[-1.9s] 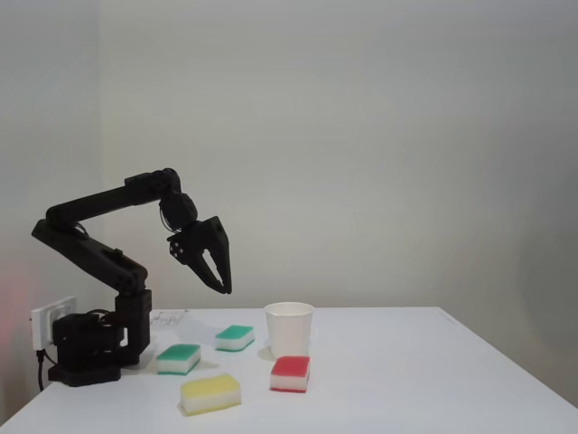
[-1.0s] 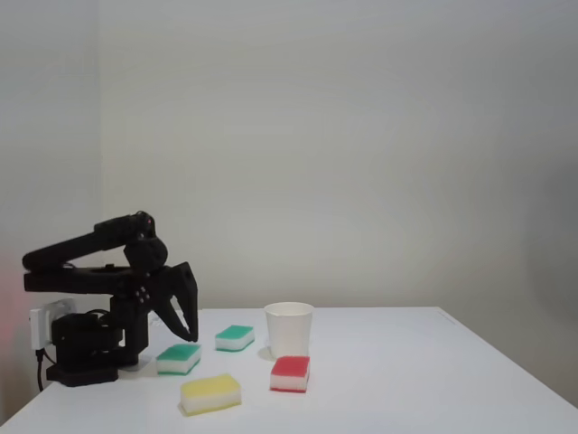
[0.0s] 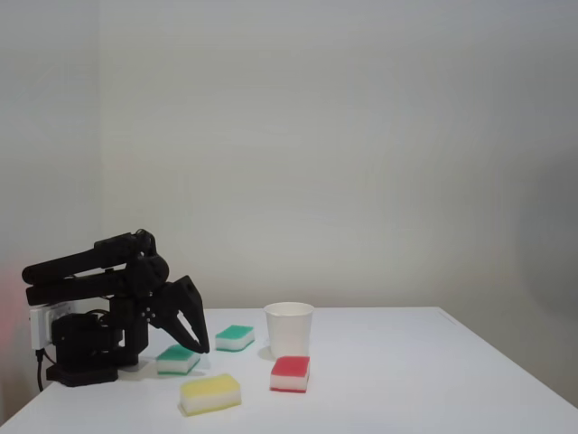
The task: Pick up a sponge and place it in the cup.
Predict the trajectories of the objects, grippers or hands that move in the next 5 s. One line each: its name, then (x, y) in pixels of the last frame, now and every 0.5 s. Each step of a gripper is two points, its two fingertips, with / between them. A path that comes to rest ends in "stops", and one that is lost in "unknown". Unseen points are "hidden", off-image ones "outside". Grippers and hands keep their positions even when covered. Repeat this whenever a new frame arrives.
green and white sponge: (235, 338) (235, 338) (235, 338) (235, 338) (235, 338) (236, 337) (248, 336) (254, 327) (255, 300) (272, 267) (295, 283)
black robot gripper: (201, 353)/(208, 352) (221, 322)/(227, 321) (242, 302)/(248, 302) (241, 309)/(248, 307) (222, 324)/(241, 320) (213, 337)/(246, 331) (233, 333)/(255, 332) (246, 321)/(258, 323) (247, 292)/(259, 295) (262, 259)/(275, 262) (285, 276)/(298, 279)

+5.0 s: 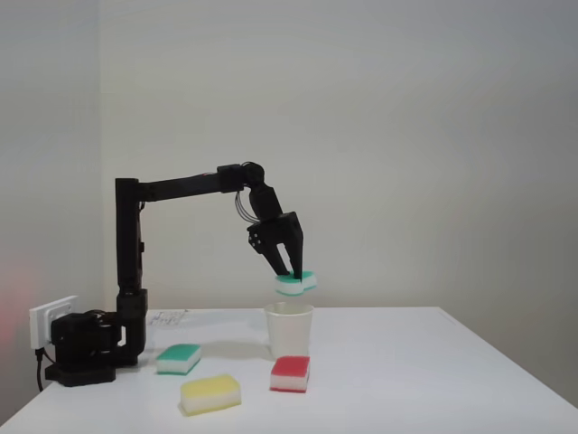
green and white sponge: (295, 283) (293, 297) (285, 301) (282, 311) (283, 320) stops
black robot gripper: (285, 276)/(298, 279) (283, 290)/(296, 294) (272, 295)/(294, 298) (260, 289)/(293, 288) (258, 275)/(285, 272) (239, 281)/(245, 280) (206, 320)/(212, 319) (200, 350)/(205, 349) stops

